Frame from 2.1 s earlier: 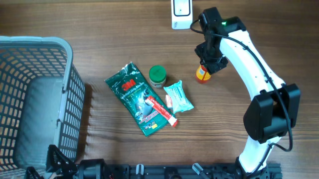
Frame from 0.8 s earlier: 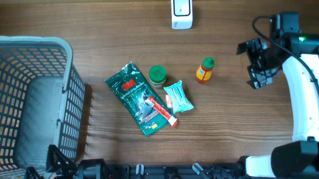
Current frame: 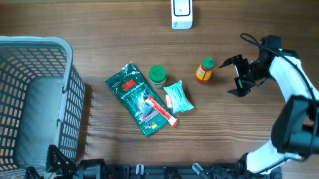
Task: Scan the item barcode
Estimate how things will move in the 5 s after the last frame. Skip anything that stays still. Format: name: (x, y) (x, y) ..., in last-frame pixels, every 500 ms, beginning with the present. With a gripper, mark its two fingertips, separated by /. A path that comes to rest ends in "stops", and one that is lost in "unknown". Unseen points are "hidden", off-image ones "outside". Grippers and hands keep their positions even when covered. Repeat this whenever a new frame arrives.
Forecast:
red and yellow sauce bottle with green cap: (205, 70) (204, 70) (203, 71) (201, 72) (199, 74) (200, 78) (201, 82) (202, 86) (203, 90) stops
robot's right gripper: (219, 69)/(227, 91) (212, 71)/(219, 92) (211, 71)/(217, 92) (206, 69)/(214, 89) (202, 67)/(207, 88) (187, 69)/(191, 86) (188, 72)/(191, 84) (194, 82)/(198, 95) (194, 90)/(199, 105) (194, 88)/(198, 102) (193, 86)/(197, 100)

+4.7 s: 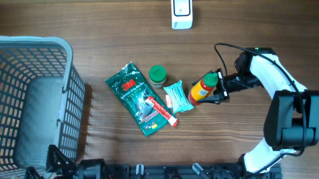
red and yellow sauce bottle with green cap: (202, 89) (202, 88) (201, 73) (202, 60) (207, 53) (207, 42) (199, 32) (191, 22) (231, 20) (300, 56) (317, 84)
robot's right gripper: (193, 85)/(197, 100) (193, 84)/(197, 98) (193, 65)/(195, 78) (196, 51)/(198, 64) (202, 44)/(204, 57) (207, 31)/(208, 45) (197, 1)/(199, 13) outside/(192, 1) (237, 3)/(240, 16) outside outside

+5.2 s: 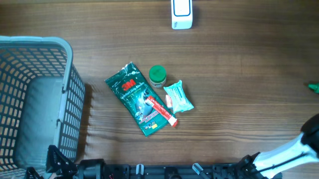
light teal wipes packet: (178, 97) (178, 97) (178, 97) (178, 97) (178, 97) (178, 97) (178, 97) (174, 94) (170, 90) (159, 89) (157, 85)
robot's right gripper: outside (270, 21)/(276, 51) (219, 36)/(235, 61) (185, 51)/(208, 66) (168, 70)/(193, 70) (160, 94)/(178, 87) (169, 99)/(181, 95) (177, 95)/(177, 95) (169, 89)/(169, 89) (158, 83)/(158, 84) (157, 81)/(157, 82)

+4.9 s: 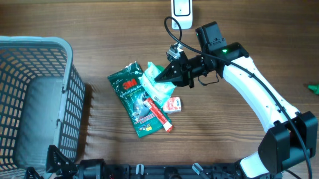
light teal wipes packet: (157, 85) (159, 86) (159, 85) (165, 69) (182, 27) (180, 6) (178, 5) (179, 6) (226, 29) (274, 52) (312, 70)
robot's right gripper: (157, 81)/(157, 82) (158, 84)/(158, 84) (158, 82)/(158, 83) (173, 66)/(173, 66) (189, 24)/(190, 24) outside outside (183, 3)/(183, 3) (279, 2)/(280, 2) (318, 61)/outside outside

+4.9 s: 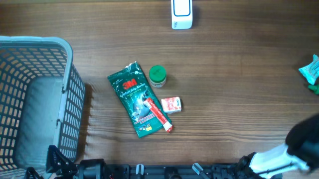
small jar with green lid: (158, 76) (158, 76) (158, 76) (167, 80) (177, 84) (186, 88) (186, 89) (186, 89) (190, 89) (194, 88) (198, 88)
robot's right gripper: outside (211, 25)/(224, 46) (147, 61)/(168, 74) (149, 65)/(166, 77) (163, 81)/(180, 86) (196, 64)/(219, 77) (186, 73)/(194, 97) (185, 82)/(188, 101) (186, 84)/(193, 97) (185, 76)/(210, 79) (196, 67)/(221, 79)

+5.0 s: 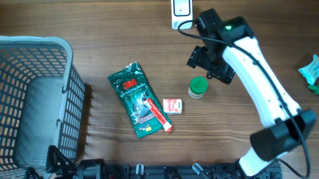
small jar with green lid: (198, 88) (198, 88) (197, 88) (197, 87) (184, 93) (168, 100) (152, 107) (153, 109) (165, 96) (182, 45) hidden
robot's right gripper: (196, 67)/(221, 79) (194, 69)/(217, 81) (187, 80)/(205, 94) (189, 85)/(203, 96) (186, 84)/(199, 92) (154, 98)/(167, 106) (140, 106)/(153, 114) (140, 106)/(154, 114) (148, 103)/(161, 109) (175, 36)/(187, 41) outside

